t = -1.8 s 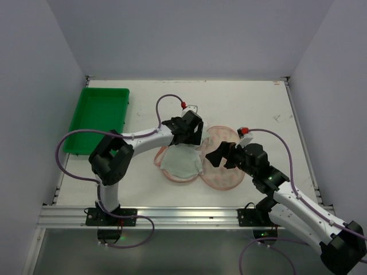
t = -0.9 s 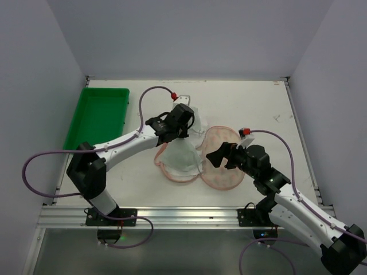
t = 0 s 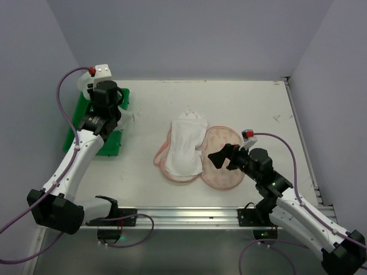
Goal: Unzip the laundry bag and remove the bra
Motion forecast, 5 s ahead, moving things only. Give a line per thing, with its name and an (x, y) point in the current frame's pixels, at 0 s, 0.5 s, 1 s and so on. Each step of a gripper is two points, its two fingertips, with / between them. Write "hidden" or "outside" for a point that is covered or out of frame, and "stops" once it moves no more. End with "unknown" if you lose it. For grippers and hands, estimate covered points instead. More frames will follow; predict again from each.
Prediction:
pale green bra: (104, 104) (92, 113) (97, 120) (100, 124) stops
white bra: (186, 146) (186, 146) (186, 146) (186, 146) (186, 146) (186, 146) (186, 144) (185, 144) (181, 132) (135, 103) (82, 91)
robot's left gripper: (97, 98)/(103, 97) (84, 111)/(90, 111) (94, 116)/(100, 117) (92, 108)/(110, 108) (103, 106)/(122, 102) (170, 119)/(190, 121) (180, 134)/(198, 139) (182, 137)/(186, 138) (178, 119)/(183, 119) (122, 90)/(128, 89) (59, 75)/(68, 73)
robot's right gripper: (209, 155)/(223, 154) (206, 156)/(220, 153) (204, 159)/(217, 154) (202, 156)/(216, 152) (201, 149)/(215, 144) (213, 141)/(228, 143) (216, 145)/(231, 147) (217, 145)/(231, 148) (217, 144)/(232, 147) (217, 145)/(231, 147) (215, 146)/(229, 149)

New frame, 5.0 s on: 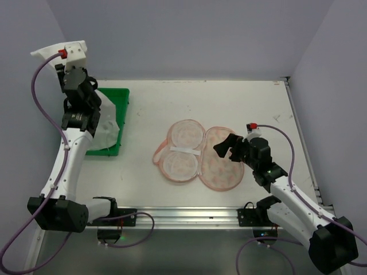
white bra: (82, 90) (81, 104) (90, 114) (98, 120) (101, 123) stops
pink patterned laundry bag: (201, 155) (201, 155) (201, 155) (201, 155) (201, 155) (201, 155) (201, 155) (200, 155) (194, 154) (190, 154) (190, 154)
robot's left gripper: (61, 74)/(71, 71) (65, 98)/(74, 96) (82, 102)/(89, 102) (95, 103)/(101, 104) (96, 106)/(103, 107) (93, 104)/(112, 104) (87, 92)/(109, 86) (102, 123)/(123, 119) (103, 125)/(124, 122) stops
robot's right gripper: (215, 146)/(229, 149) (213, 145)/(227, 147) (212, 145)/(227, 147) (214, 145)/(228, 147) (214, 145)/(229, 147) (214, 145)/(229, 147) (224, 140)/(240, 148) (227, 150)/(243, 160) (224, 153)/(235, 160) (229, 157)/(229, 157) (228, 150)/(237, 154)

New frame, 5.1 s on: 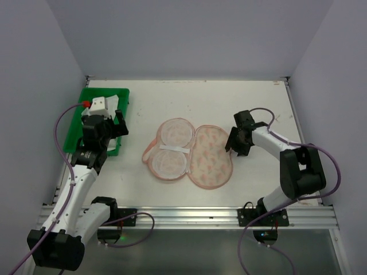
pink patterned laundry bag: (190, 154) (191, 153) (200, 150) (206, 148) (195, 147) (186, 148) stops
robot's left gripper: (103, 125)/(124, 122) (103, 125)/(124, 122) (102, 125)/(124, 122) (103, 126)/(124, 123) (103, 126)/(124, 123) (103, 126)/(125, 123) (104, 125)/(125, 122) (105, 125)/(126, 122) (100, 122)/(123, 119) (66, 133)/(93, 126) (49, 158)/(75, 148)
robot's right gripper: (228, 151)/(237, 155) (220, 155)/(224, 156) (230, 150)/(230, 150) (234, 133)/(234, 133) (211, 131)/(211, 131) (191, 135)/(191, 135) (179, 140)/(179, 140) (171, 138)/(183, 142) (198, 113)/(214, 117) (258, 120)/(279, 122) (274, 147)/(295, 148)

